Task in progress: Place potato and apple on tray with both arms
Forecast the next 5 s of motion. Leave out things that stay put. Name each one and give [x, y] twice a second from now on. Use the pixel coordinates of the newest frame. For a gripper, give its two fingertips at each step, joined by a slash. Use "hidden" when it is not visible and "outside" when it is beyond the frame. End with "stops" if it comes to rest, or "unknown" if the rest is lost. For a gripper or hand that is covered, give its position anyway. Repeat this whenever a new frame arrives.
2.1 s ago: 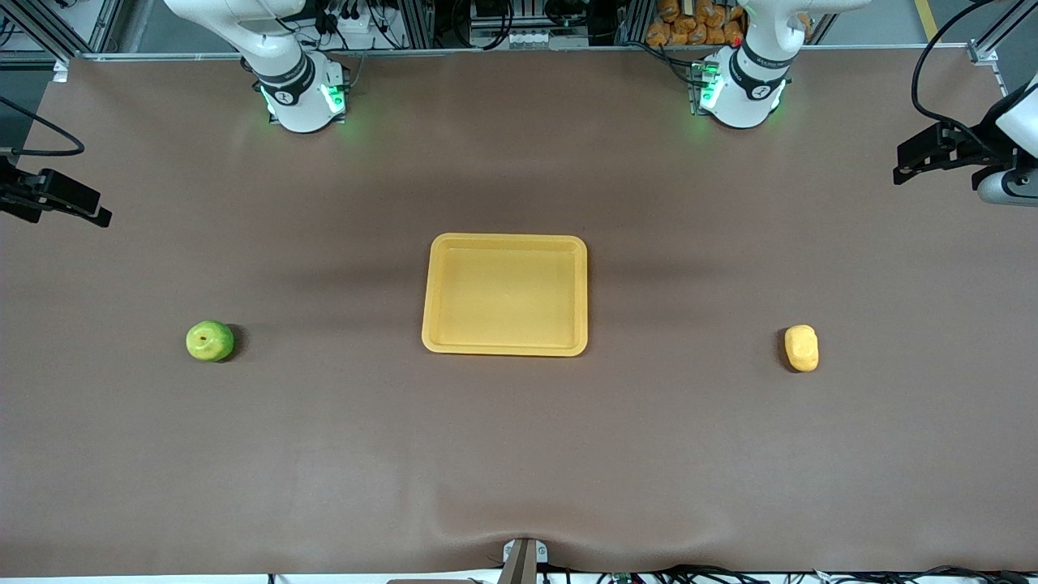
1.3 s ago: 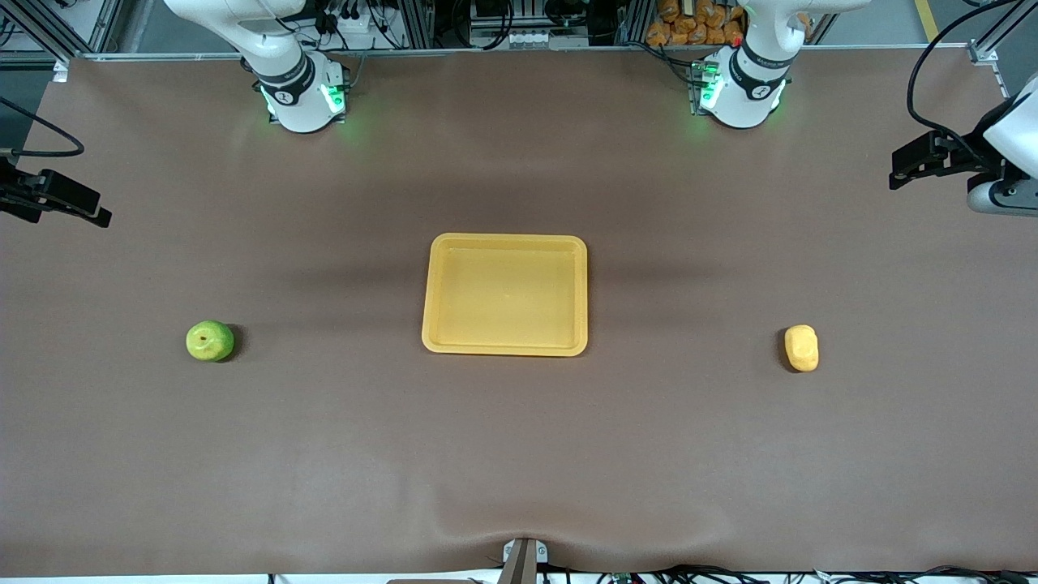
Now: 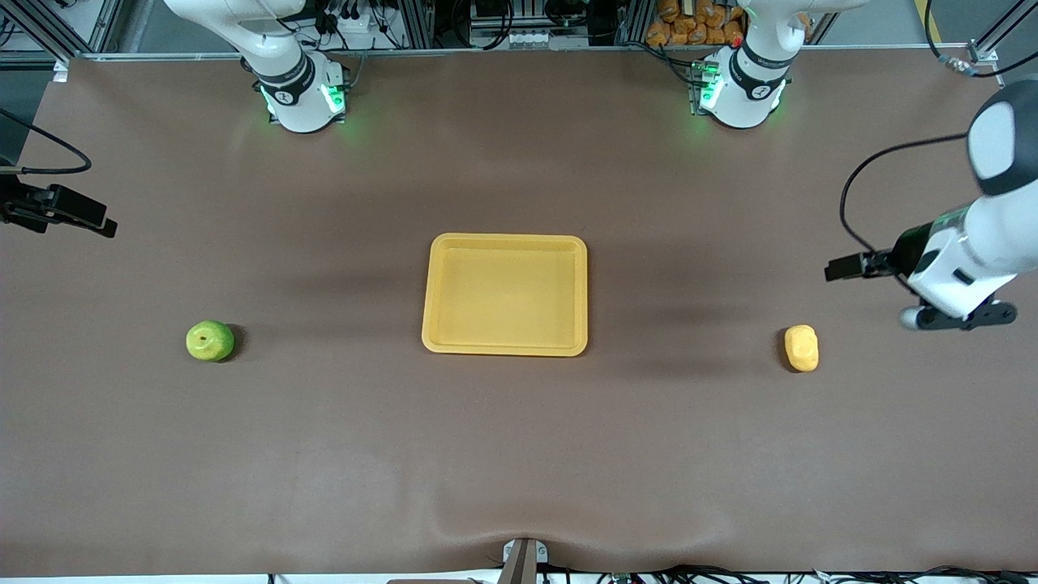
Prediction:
yellow potato: [801, 347] [801, 347] [801, 347] [801, 347] [801, 347] [801, 347] [801, 347] [800, 347] [801, 348] [799, 350] [772, 326]
robot's left gripper: [832, 280]/[887, 275] [810, 307]/[863, 310] [808, 336]/[861, 346] [807, 347]/[857, 353] [783, 361]/[829, 364] [780, 358]/[822, 355] [781, 358]/[823, 355] [781, 358]/[822, 355] [789, 359]/[815, 357] [794, 369]/[820, 365] [771, 337]/[801, 335]
robot's right gripper: [49, 227]/[113, 231] [94, 266]/[151, 270] [112, 291]/[166, 296] [129, 310]/[179, 317] [142, 325]/[190, 328] [162, 338]/[206, 342] [171, 344]/[213, 346] [180, 343]/[221, 345] stops

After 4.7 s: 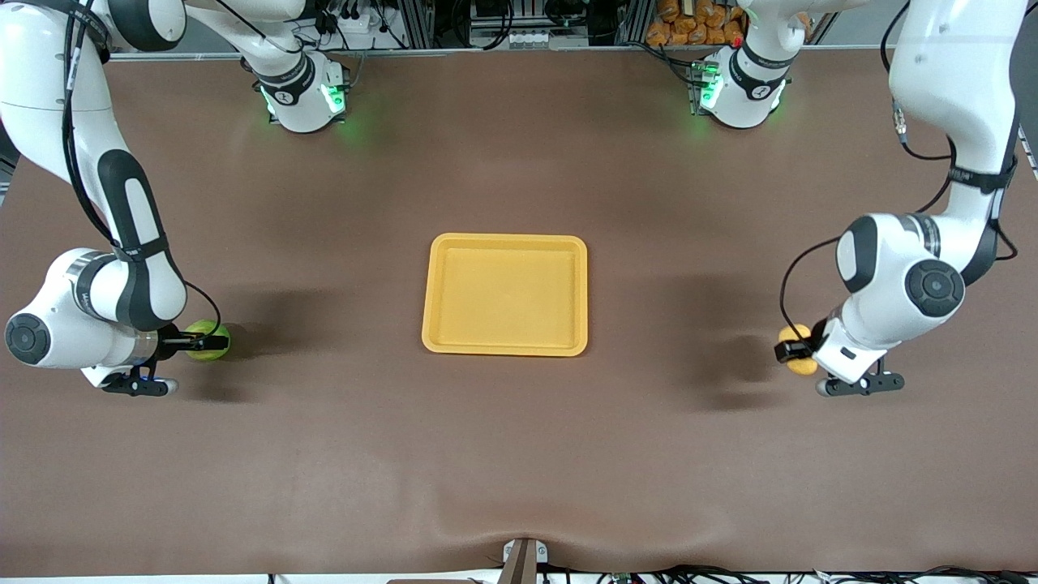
green apple: [204, 339] [203, 339] [193, 339] [185, 340] [182, 335] [206, 325] [253, 318] [292, 311] [321, 307] [360, 303] [405, 300]
yellow potato: [798, 350] [755, 310] hidden hidden hidden hidden hidden [553, 312] stops
robot's left gripper: [786, 362]/[813, 358] [741, 323]/[771, 319] [622, 294]/[652, 288] [539, 296]/[565, 289] [546, 317]/[571, 312] [540, 320]/[580, 312] [576, 337]/[622, 322] [696, 366]/[747, 344] [786, 337]/[845, 324] [831, 300]/[893, 295] [849, 273]/[915, 273]
robot's right gripper: [186, 339]/[223, 342] [184, 340]/[221, 341] [168, 342]/[206, 342] [165, 342]/[205, 340] [158, 336]/[199, 333] [183, 323]/[226, 323] [234, 317]/[276, 321] [270, 310]/[313, 316] [304, 304]/[347, 312] [340, 302]/[383, 311] [381, 297]/[422, 306]

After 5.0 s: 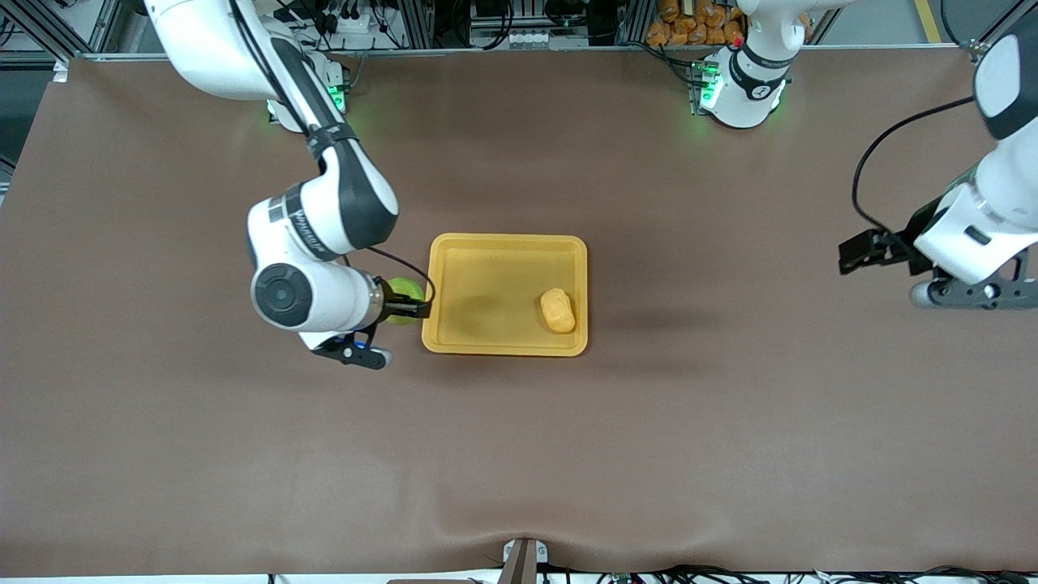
green apple: [404, 300] [430, 298] [453, 297] stops
robot's left gripper: [848, 274]/[914, 274] [899, 228]/[972, 230] [909, 191]/[981, 194] [912, 188]/[985, 195] [903, 192]/[975, 195] [883, 202]/[952, 204] [885, 201]/[955, 203] [887, 201]/[957, 203] stops
robot's right gripper: [380, 297]/[421, 306] [410, 294]/[450, 303] [433, 292]/[470, 301] [436, 295]/[473, 304] [433, 295]/[473, 308] [411, 299]/[455, 314] [340, 307]/[386, 330] [245, 304]/[293, 323] [146, 274]/[196, 290] [55, 228]/[115, 241] [56, 217]/[117, 223]

